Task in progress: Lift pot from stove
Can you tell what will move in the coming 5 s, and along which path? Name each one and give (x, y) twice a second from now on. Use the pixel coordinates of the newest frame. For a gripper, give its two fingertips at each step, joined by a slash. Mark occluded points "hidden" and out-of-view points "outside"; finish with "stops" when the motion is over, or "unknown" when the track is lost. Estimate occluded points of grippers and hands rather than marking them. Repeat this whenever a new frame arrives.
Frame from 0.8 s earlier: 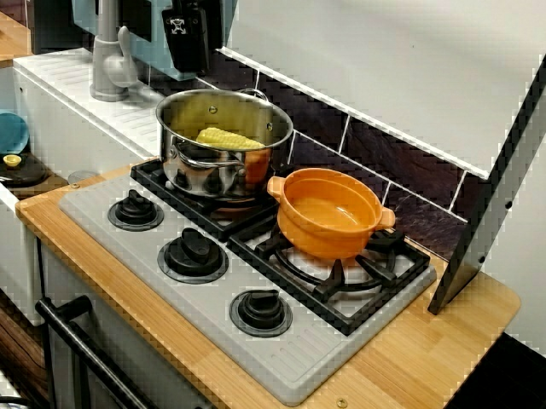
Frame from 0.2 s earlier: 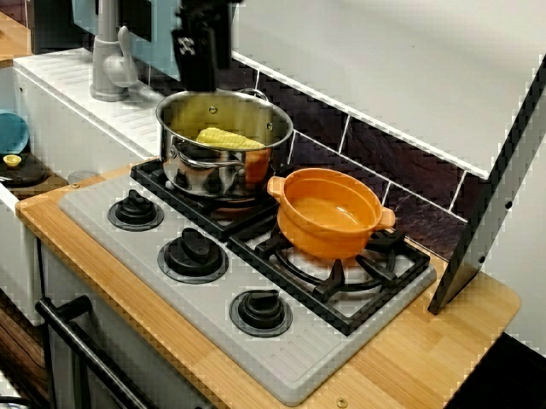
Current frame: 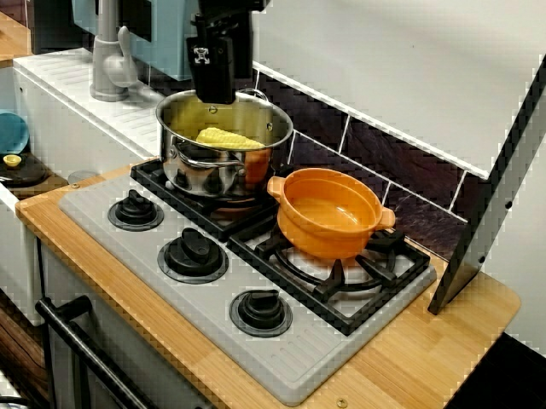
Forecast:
orange pot: (330, 214) (330, 214) (330, 214) (330, 214) (330, 214) (330, 214) (330, 214) (312, 213) (294, 212) (288, 201) (289, 184)
black robot gripper: (218, 103)/(241, 78) (235, 159)/(262, 127) (268, 193)/(296, 157) (312, 196)/(337, 161) (305, 213)/(328, 178) (298, 230)/(319, 196) (292, 247)/(310, 213) (283, 250)/(297, 223) (273, 253)/(285, 232) (271, 242)/(281, 223) (273, 220)/(282, 202)

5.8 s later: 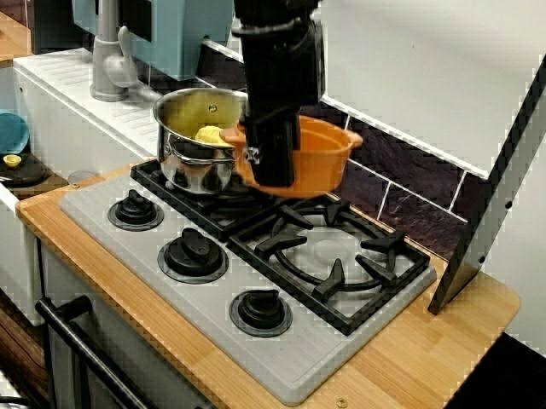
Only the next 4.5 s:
orange pot: (292, 156) (295, 130) (296, 103) (290, 85) (284, 74) (282, 71) (282, 70) (282, 63) stops
black robot gripper: (276, 185)/(285, 167) (280, 157)/(289, 139) (280, 129)/(289, 111) (273, 111)/(282, 94) (266, 102)/(276, 85) (263, 99)/(273, 82) (264, 98)/(274, 81) (266, 92)/(276, 75) stops

